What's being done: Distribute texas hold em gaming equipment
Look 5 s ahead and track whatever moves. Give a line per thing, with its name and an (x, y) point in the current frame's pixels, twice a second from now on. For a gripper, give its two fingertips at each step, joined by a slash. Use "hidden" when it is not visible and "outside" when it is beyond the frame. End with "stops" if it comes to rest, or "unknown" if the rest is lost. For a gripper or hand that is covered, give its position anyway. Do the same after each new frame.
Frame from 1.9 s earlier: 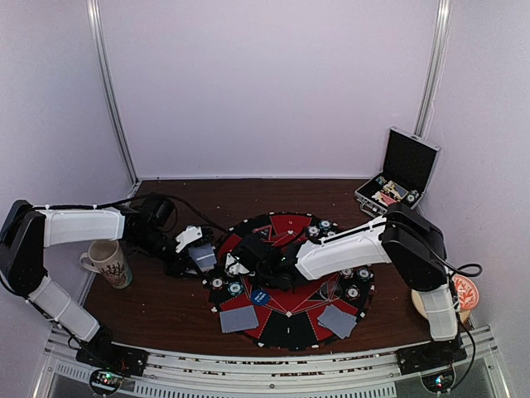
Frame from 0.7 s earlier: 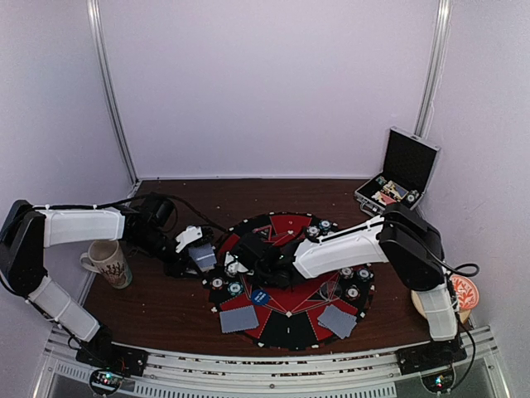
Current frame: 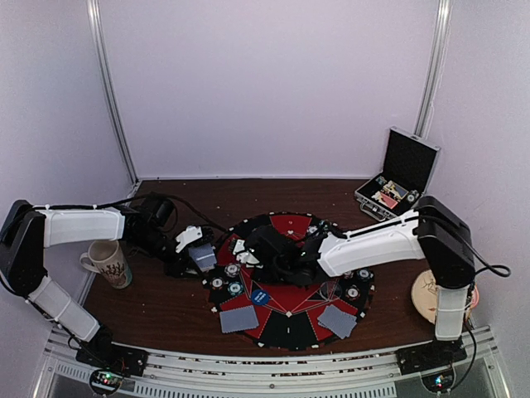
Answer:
four of clubs playing card: (202, 255) (202, 255) (202, 255) (202, 255) (203, 253) (213, 251) (238, 235) (279, 219) hidden hidden (272, 256)
right gripper: (253, 262)/(260, 247) (226, 248)/(235, 263) (211, 250)/(220, 265) (203, 251)/(210, 264) (208, 250)/(211, 256) (220, 246)/(221, 249) (244, 230)/(245, 233) (280, 224)/(282, 226) (278, 243)/(281, 242) (273, 260)/(275, 258) (271, 263)/(273, 262)

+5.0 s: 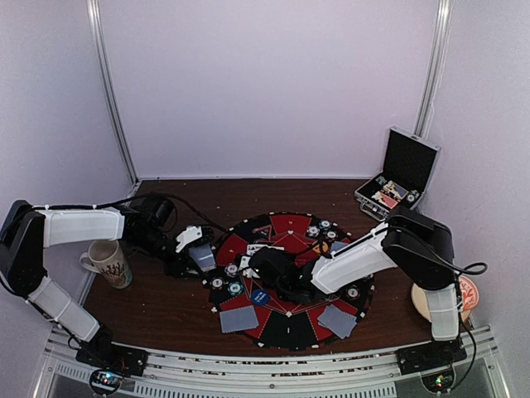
right gripper: (271, 264)/(273, 262) (270, 264)/(273, 261) (269, 266)/(274, 258) (267, 268)/(273, 257) (251, 253)/(260, 263) (220, 256)/(229, 272) (201, 252)/(211, 269) (203, 251)/(210, 266) (201, 254)/(206, 260) (204, 253)/(207, 257) (208, 252)/(210, 255)

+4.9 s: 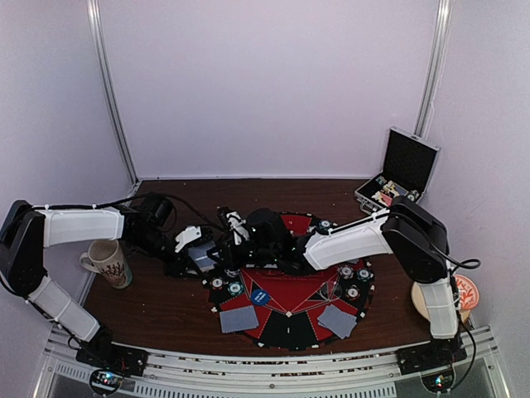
black-suited number playing card: (203, 254) hidden hidden hidden hidden hidden hidden hidden (285, 258) stops
right gripper: (207, 252)/(209, 255) (226, 248)/(227, 250) (254, 242)/(256, 242) (283, 235)/(286, 234) (288, 244)/(290, 242) (286, 253)/(288, 252) (284, 259)/(287, 258) (282, 264)/(286, 260) (280, 267)/(285, 259) (258, 251)/(268, 254) (240, 236)/(254, 248)

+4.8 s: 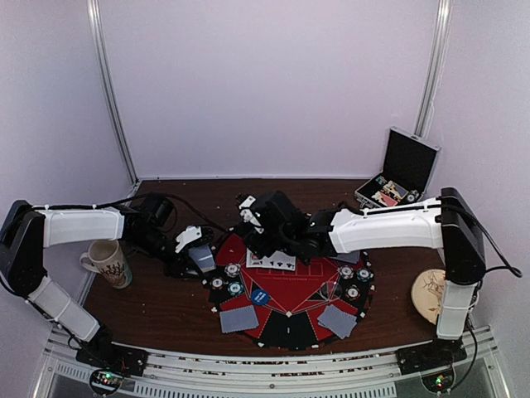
right gripper: (237, 231)/(251, 250) (244, 241)/(257, 246) (247, 245)/(261, 243) (247, 243)/(262, 240) (248, 241)/(264, 238) (249, 241)/(264, 238) (250, 240)/(263, 237) (251, 240)/(263, 237) (252, 238)/(263, 235) (255, 232)/(266, 230) (256, 270)/(267, 272)

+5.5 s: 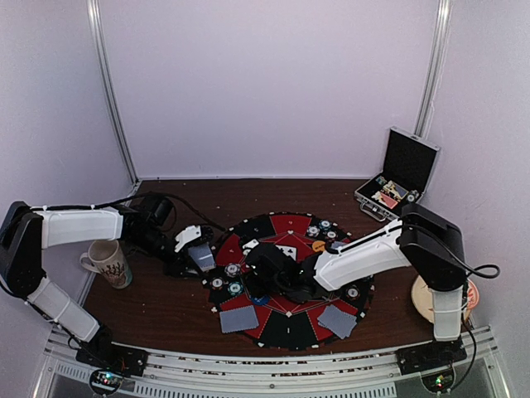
right gripper: (251, 292)/(262, 294) (250, 292)/(262, 294) (249, 292)/(263, 294) (249, 287)/(264, 290) (256, 278)/(269, 282) (267, 278)/(278, 282) (262, 281)/(272, 285) (258, 274)/(267, 281) (238, 262)/(247, 274) (207, 260)/(218, 276) (198, 255)/(207, 273)

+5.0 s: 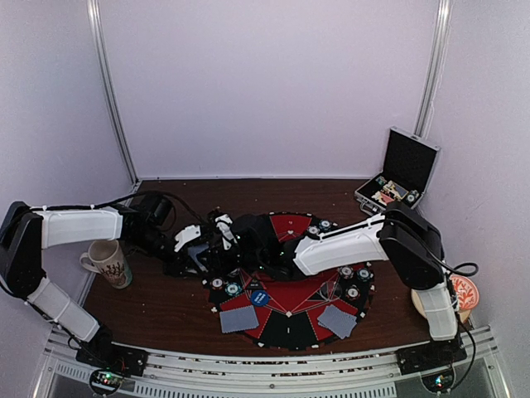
blue-backed playing card: (200, 255) (200, 255) (200, 255) (200, 254) (200, 252) (202, 251) (205, 251) (205, 252) (205, 253) (229, 250) (267, 244)
right gripper: (198, 255)/(207, 273) (196, 254)/(205, 271) (194, 253)/(204, 269) (198, 252)/(205, 262) (203, 251)/(207, 256) (210, 249)/(212, 253) (212, 248)/(216, 254) (210, 248)/(214, 254) (212, 248)/(214, 251) (235, 246)/(237, 249) (274, 243)/(276, 246)

